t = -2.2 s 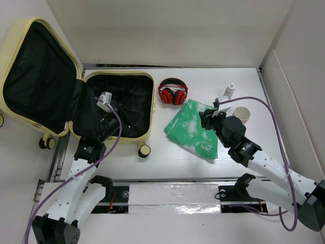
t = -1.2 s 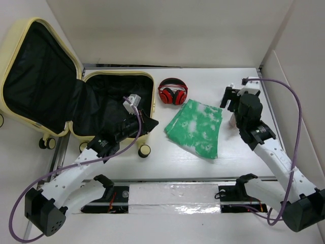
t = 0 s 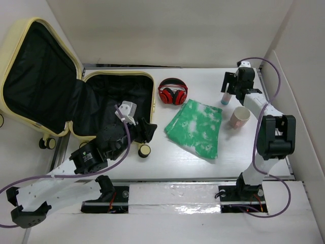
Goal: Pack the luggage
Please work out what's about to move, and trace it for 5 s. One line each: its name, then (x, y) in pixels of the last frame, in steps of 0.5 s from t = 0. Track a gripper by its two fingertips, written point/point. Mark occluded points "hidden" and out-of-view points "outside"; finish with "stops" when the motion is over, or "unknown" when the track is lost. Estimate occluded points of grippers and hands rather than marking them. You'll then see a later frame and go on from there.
white, pink and blue bottle: (228, 94) (225, 94) (169, 87) hidden (121, 107) stops
robot's left gripper: (147, 122)/(156, 125) (140, 121)/(150, 124) (131, 119)/(142, 121) (118, 118)/(128, 118) (119, 118)/(129, 118) (122, 118)/(133, 118) (141, 118)/(145, 119) (176, 132)/(185, 133) (168, 140)/(179, 138) (165, 122)/(173, 119) (172, 133)/(184, 131)
robot's right gripper: (224, 87)/(236, 88) (223, 87)/(231, 87) (170, 77)/(178, 73) (114, 113)/(119, 108) (114, 109)/(121, 105) (124, 84)/(137, 78) (176, 87)/(176, 87) (210, 98)/(219, 97) (210, 102)/(218, 100) (208, 103)/(217, 101) (206, 104)/(215, 102)

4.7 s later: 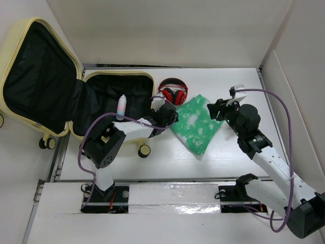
green tie-dye folded cloth: (197, 125) (197, 125) (201, 121) (191, 126) (189, 127) (190, 125) (182, 120) (139, 104) (126, 107) (118, 108) (118, 108)
robot's left gripper: (163, 119)/(175, 116) (174, 137)/(185, 134) (184, 133)/(189, 131) (171, 131)/(172, 130) (163, 136)/(174, 134) (170, 129)/(172, 128) (166, 112)/(168, 112) (114, 100)/(116, 99) (93, 102)/(96, 101) (87, 100)/(98, 94) (140, 96)/(141, 96)
robot's right gripper: (208, 104)/(216, 102) (206, 104)/(215, 102) (207, 104)/(215, 101) (207, 104)/(216, 102) (203, 106)/(211, 103) (203, 106)/(211, 103) (209, 103)/(218, 101) (213, 103)/(222, 100) (209, 105)/(214, 104) (210, 105)/(210, 105) (193, 112)/(205, 109)

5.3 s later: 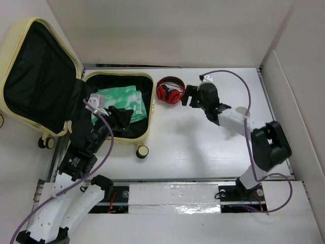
red and black headphones: (171, 90) (170, 90) (170, 90) (172, 88) (135, 94) (104, 105) (100, 112) stops
pink mug: (240, 117) hidden hidden (240, 117) (240, 117) (240, 117) (240, 117) (239, 117) (237, 117) (210, 111) (153, 105)
robot's left gripper: (126, 108)/(133, 109) (128, 117)/(135, 119) (126, 117)/(134, 119) (125, 117)/(133, 119) (123, 116)/(132, 118) (123, 116)/(131, 118) stops
robot's right gripper: (182, 97)/(195, 98) (181, 87)/(190, 92) (182, 93)/(184, 95) (188, 99)/(188, 99) (151, 89)/(152, 89) (110, 96)/(123, 93) (204, 92)/(205, 92) (254, 113)/(263, 121) (249, 116)/(252, 118) (226, 110)/(226, 110) (147, 94)/(147, 94)

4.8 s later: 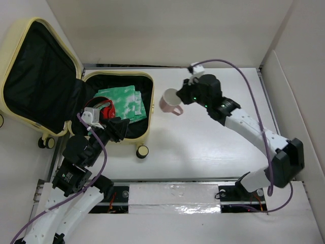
pink mug: (171, 102) (127, 110) (131, 106) (136, 105) (136, 105) (136, 105) (136, 105) (136, 105) (140, 102) stops
robot's left gripper: (121, 117)/(129, 118) (120, 117)/(128, 118) (121, 116)/(129, 118) (119, 114)/(124, 114) (94, 110)/(102, 105) (53, 124)/(62, 112) (32, 134)/(38, 122) (36, 121)/(37, 119) (88, 120)/(89, 119) (73, 121)/(86, 111) (46, 130)/(56, 116)
robot's right gripper: (177, 93)/(177, 93) (128, 101)/(128, 101) (132, 84)/(141, 81) (152, 83)/(152, 83) (179, 122)/(179, 122) (189, 124)/(190, 123) (189, 126)/(189, 125) (186, 128)/(186, 128) (183, 130)/(184, 129) (174, 125)/(176, 124) (182, 122)/(184, 121)

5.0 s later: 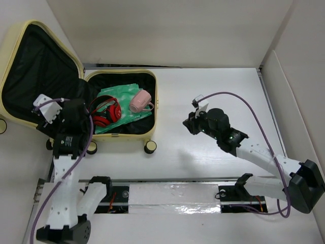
pale yellow wheeled suitcase: (78, 90) (78, 90) (78, 90) (78, 90) (88, 88) (114, 93) (118, 98) (119, 99) (120, 99) (151, 100) (164, 103)
robot's left gripper: (49, 129)/(60, 115) (31, 131)/(42, 114) (27, 129)/(36, 117) (30, 124)/(31, 122) (64, 101)/(66, 100) (146, 103)/(148, 103) (129, 106)/(144, 100) (62, 88)/(71, 76) (63, 107)/(71, 97) (100, 121)/(107, 111) (120, 135)/(128, 128)
robot's right gripper: (182, 122)/(184, 121) (176, 129)/(178, 128) (175, 129)/(177, 127) (176, 128)/(178, 126) (176, 129)/(177, 128) (179, 126)/(180, 125) (188, 119)/(189, 119) (189, 119)/(189, 119) (191, 118)/(191, 118) (199, 113)/(199, 113) (213, 110)/(220, 110)

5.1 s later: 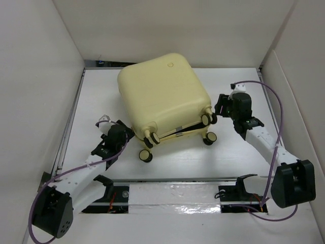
pale yellow wheeled suitcase: (166, 103) (167, 104) (167, 104) (167, 104) (166, 103) (166, 103) (162, 104) (148, 102) (143, 102) stops
robot's left gripper: (121, 137)/(130, 129) (118, 116)/(129, 107) (108, 49)/(119, 38) (121, 66)/(130, 60) (136, 60)/(144, 57) (138, 60)/(145, 58) (136, 65)/(143, 64) (138, 86)/(147, 84) (125, 88)/(136, 81) (79, 86)/(87, 77) (93, 105)/(99, 96)
robot's right gripper: (214, 106)/(224, 107) (197, 109)/(197, 109) (218, 106)/(219, 106) (214, 121)/(214, 121) (216, 122)/(217, 122) (211, 132)/(217, 133) (207, 116)/(211, 116) (196, 100)/(199, 100) (185, 88)/(196, 86) (196, 114)/(196, 114) (181, 111)/(181, 111)

